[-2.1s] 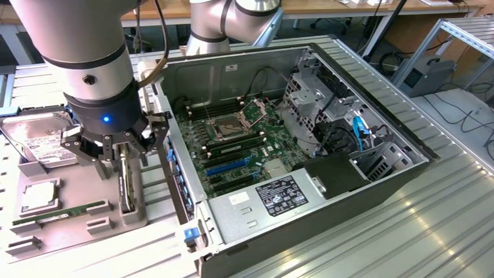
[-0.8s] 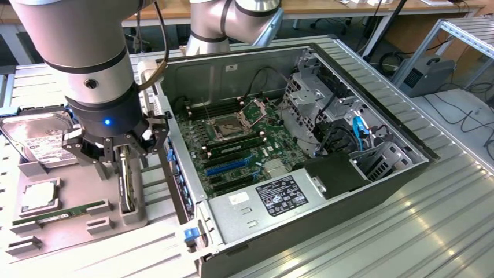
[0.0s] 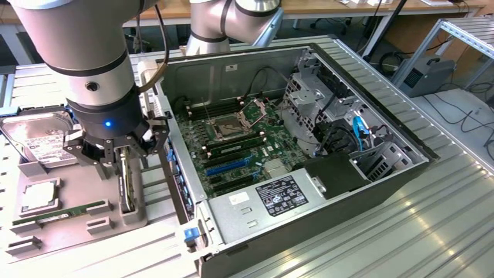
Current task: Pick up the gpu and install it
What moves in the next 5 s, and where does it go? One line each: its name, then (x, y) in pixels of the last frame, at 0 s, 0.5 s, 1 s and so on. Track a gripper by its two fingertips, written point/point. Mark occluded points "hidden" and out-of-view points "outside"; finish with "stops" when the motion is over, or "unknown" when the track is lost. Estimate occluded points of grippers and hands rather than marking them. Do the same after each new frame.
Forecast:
gripper: (144, 165)/(120, 170) (145, 165)/(121, 170) (145, 166)/(121, 171) (145, 165)/(121, 170) (143, 161)/(119, 166) (140, 160)/(117, 165) (139, 160)/(115, 165) (137, 161)/(113, 165) (134, 164)/(111, 167) (134, 167)/(111, 170) (134, 168)/(111, 171)

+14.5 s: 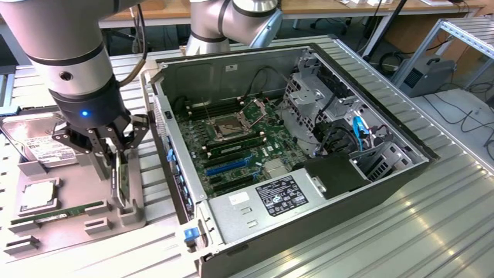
graphics card: (120, 175) (119, 174) (119, 173) (118, 172) (118, 171) (117, 170) (117, 169) (117, 168) (116, 167) stops
gripper: (124, 160)/(113, 161) (124, 159)/(113, 160) (124, 158)/(113, 159) (123, 157)/(112, 158) (123, 155)/(112, 157) (122, 154)/(111, 156) (122, 153)/(111, 154) (122, 152)/(110, 153) (121, 150)/(109, 152) stops

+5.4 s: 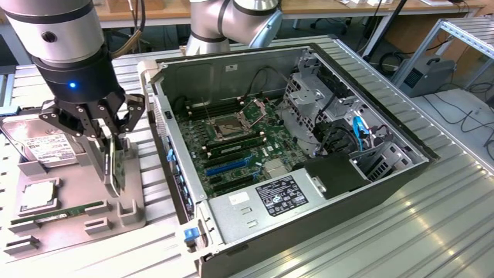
graphics card: (114, 163) (113, 161) (112, 159) (112, 158) (111, 156) (110, 155) (109, 153) (109, 152) (108, 150) (107, 148) (104, 142)
gripper: (119, 145)/(107, 147) (118, 144)/(107, 145) (118, 142)/(106, 143) (117, 140)/(105, 141) (116, 138)/(104, 140) (116, 136)/(103, 138) (115, 135)/(103, 136) (114, 133)/(102, 134) (114, 131)/(101, 132) (113, 129)/(100, 130) (112, 126)/(99, 128)

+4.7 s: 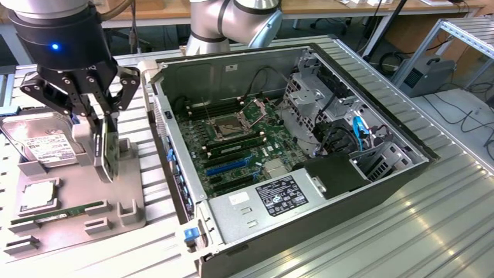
graphics card: (107, 147) (103, 139) (99, 131) (95, 124) (92, 116) (88, 108) (85, 102) (83, 99) stops
gripper: (113, 128)/(100, 129) (112, 125)/(99, 127) (111, 123)/(98, 125) (110, 121)/(97, 122) (105, 105)/(90, 107) (97, 84)/(81, 85) (94, 76)/(78, 76) (93, 72)/(76, 73) stops

